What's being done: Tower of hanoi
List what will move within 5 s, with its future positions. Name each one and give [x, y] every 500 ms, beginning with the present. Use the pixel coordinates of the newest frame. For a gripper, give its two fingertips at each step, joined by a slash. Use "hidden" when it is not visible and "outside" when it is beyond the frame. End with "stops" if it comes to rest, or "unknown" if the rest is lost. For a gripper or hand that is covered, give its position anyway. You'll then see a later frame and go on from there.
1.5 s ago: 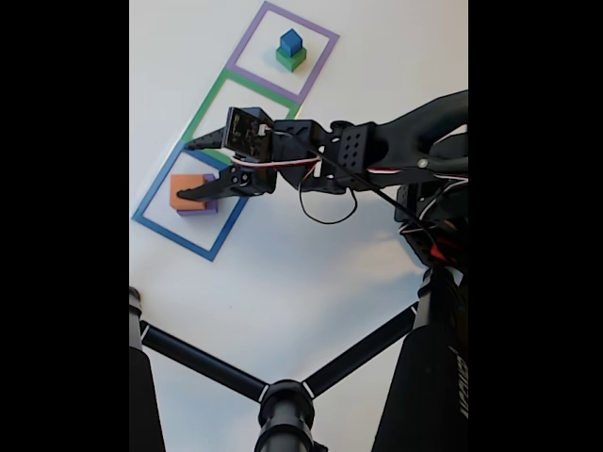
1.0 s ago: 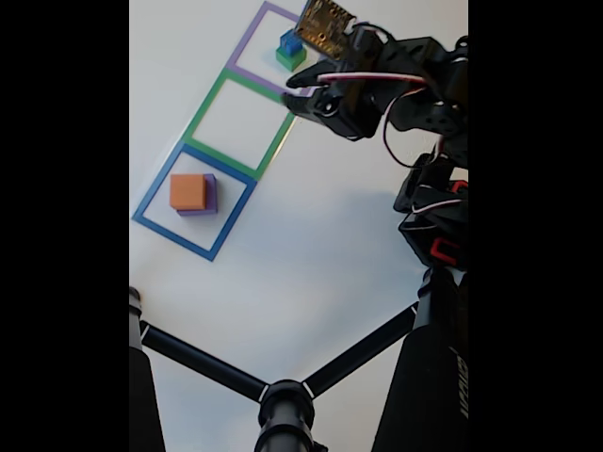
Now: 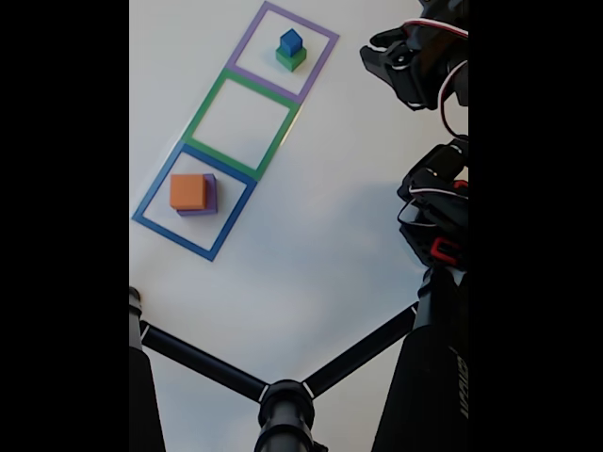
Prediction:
small blue cube: [291, 42] [291, 42] [291, 42] [291, 42] [291, 42] [291, 42] [291, 41] [289, 40] [303, 40] [335, 65] [316, 88]
black robot gripper: [361, 50]/[370, 40] [325, 55]/[347, 37] [289, 59]/[324, 33] [277, 58]/[315, 29] [271, 53]/[309, 25] [271, 52]/[304, 27] [275, 50]/[301, 30] [278, 46]/[298, 32] [292, 49]/[310, 29] [323, 79]/[340, 50] [304, 102]/[319, 71]

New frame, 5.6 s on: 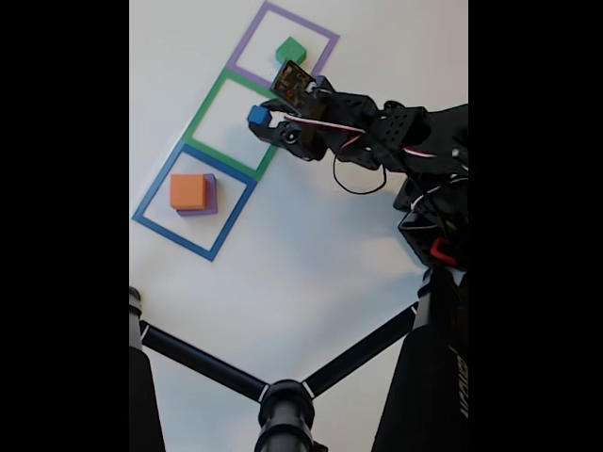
black robot gripper: [249, 125]/[263, 105] [241, 123]/[253, 105] [235, 129]/[249, 105] [221, 115]/[239, 85] [301, 55]/[317, 41] [375, 0]/[390, 0] [336, 18]/[362, 0] [284, 52]/[329, 19] [273, 65]/[316, 30] [269, 73]/[311, 39] [274, 71]/[309, 43]

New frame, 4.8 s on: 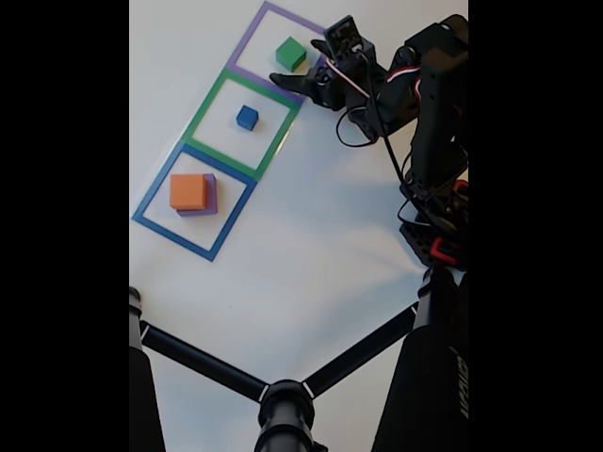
green cube: [291, 55] [293, 52] [289, 51] [302, 47] [314, 44] [294, 73] [252, 123] [214, 165] [199, 171] [184, 178] [184, 184]
black robot gripper: [269, 76]/[311, 42] [281, 62]/[307, 44] [279, 61]/[303, 45] [291, 64]/[317, 35] [304, 67]/[331, 25] [286, 96]/[308, 52] [247, 143]/[261, 103] [211, 182]/[219, 146] [197, 189]/[204, 153] [183, 195]/[190, 161] [181, 200]/[187, 168]

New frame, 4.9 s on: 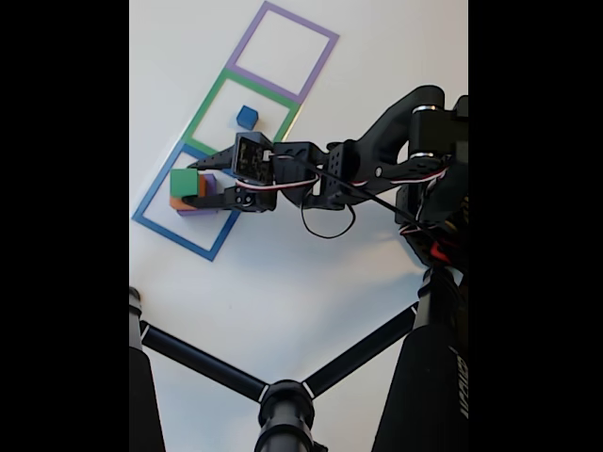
black robot gripper: [182, 200]/[187, 168] [180, 200]/[186, 167] [183, 192]/[189, 156] [208, 141]/[213, 123] [263, 114]/[272, 95] [318, 87]/[332, 67] [334, 81]/[352, 56] [292, 106]/[314, 71] [250, 130]/[276, 86] [233, 137]/[258, 94] [233, 138]/[254, 100]

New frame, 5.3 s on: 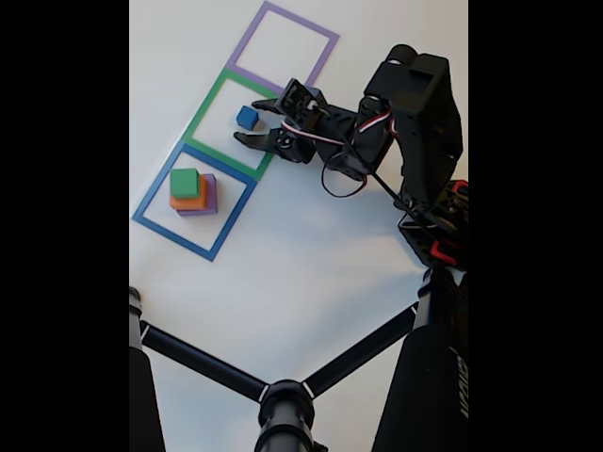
small blue cube: [248, 118] [245, 108] [251, 100] [295, 95] [339, 90] [270, 123] [201, 155] [183, 164] [181, 169] [181, 174] [181, 175]
black robot gripper: [234, 135]/[252, 104] [232, 121]/[247, 96] [239, 109]/[252, 88] [281, 110]/[293, 80] [323, 110]/[334, 72] [257, 139]/[265, 106] [190, 168]/[197, 140] [173, 176]/[179, 150] [173, 181]/[178, 154] [171, 190]/[177, 158] [166, 194]/[173, 151]

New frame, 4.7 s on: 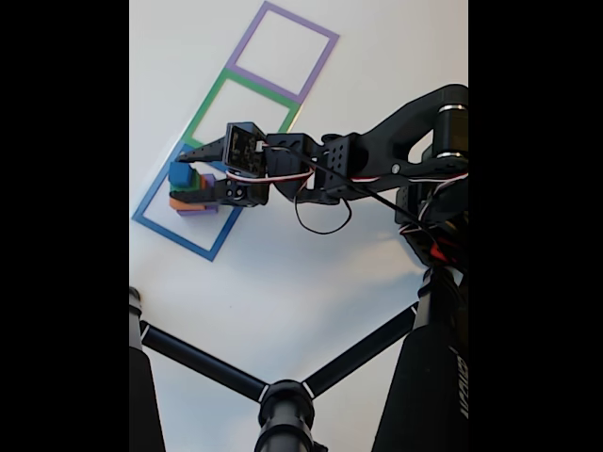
black robot gripper: [170, 194]/[176, 159] [164, 193]/[171, 146] [183, 157]/[190, 113] [218, 98]/[225, 67] [253, 38]/[260, 21] [258, 34]/[263, 26] [254, 44]/[259, 42] [263, 58]/[267, 58] [274, 77]/[278, 77] [291, 104]/[294, 104] [307, 132]/[310, 130]

